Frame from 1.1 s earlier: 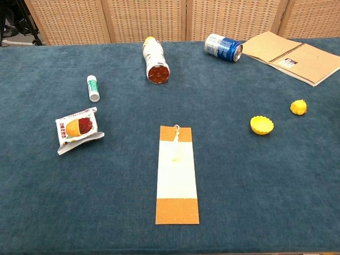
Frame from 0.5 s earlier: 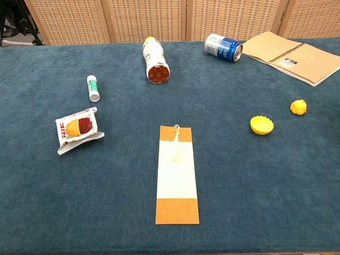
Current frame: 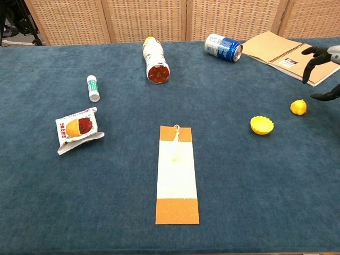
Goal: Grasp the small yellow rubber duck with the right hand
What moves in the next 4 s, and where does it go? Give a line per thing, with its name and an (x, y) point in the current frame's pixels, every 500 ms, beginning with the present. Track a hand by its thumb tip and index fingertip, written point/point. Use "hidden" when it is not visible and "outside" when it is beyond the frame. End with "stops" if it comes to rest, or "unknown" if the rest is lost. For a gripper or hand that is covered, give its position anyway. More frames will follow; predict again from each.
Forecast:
small yellow rubber duck: (299, 107) (299, 107) (298, 107) (295, 108) (291, 101) (265, 115) (259, 116) (262, 118) (261, 120)
right robot hand: (311, 96)/(304, 82) (306, 108)/(299, 95) (304, 111)/(300, 99) (302, 110)/(300, 100) (297, 104)/(295, 93) (273, 118)/(268, 106) (267, 119)/(262, 107) (270, 121)/(265, 110) (269, 122)/(265, 111)

